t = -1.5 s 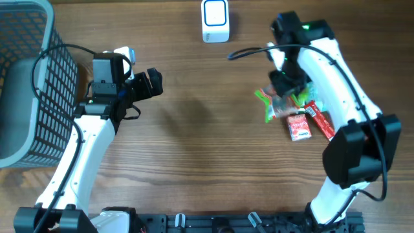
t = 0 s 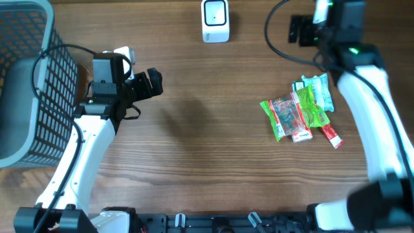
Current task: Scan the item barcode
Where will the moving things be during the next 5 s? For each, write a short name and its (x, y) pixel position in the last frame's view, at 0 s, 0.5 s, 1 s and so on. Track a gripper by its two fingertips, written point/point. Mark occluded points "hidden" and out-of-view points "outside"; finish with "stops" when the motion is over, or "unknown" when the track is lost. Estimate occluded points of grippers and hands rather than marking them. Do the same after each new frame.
robot's left gripper: (130, 83)/(159, 76) (130, 84)/(159, 76) (130, 83)/(159, 76) (130, 83)/(159, 76) (130, 83)/(159, 76) (130, 83)/(159, 76) (130, 83)/(159, 76) (130, 83)/(159, 76) (126, 79)/(157, 72) (81, 96)/(124, 97) (71, 154)/(114, 151)
robot's right gripper: (295, 18)/(333, 16) (342, 17)/(397, 16) (385, 122)/outside (376, 136)/outside (314, 114)/(360, 108) (293, 120)/(328, 117) stops

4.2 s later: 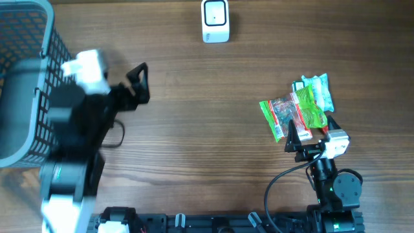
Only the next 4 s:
robot's left gripper: (108, 69)/(144, 65) (72, 143)/(116, 142) (54, 130)/(102, 132) (85, 114)/(124, 116) (108, 124)/(139, 122) stops

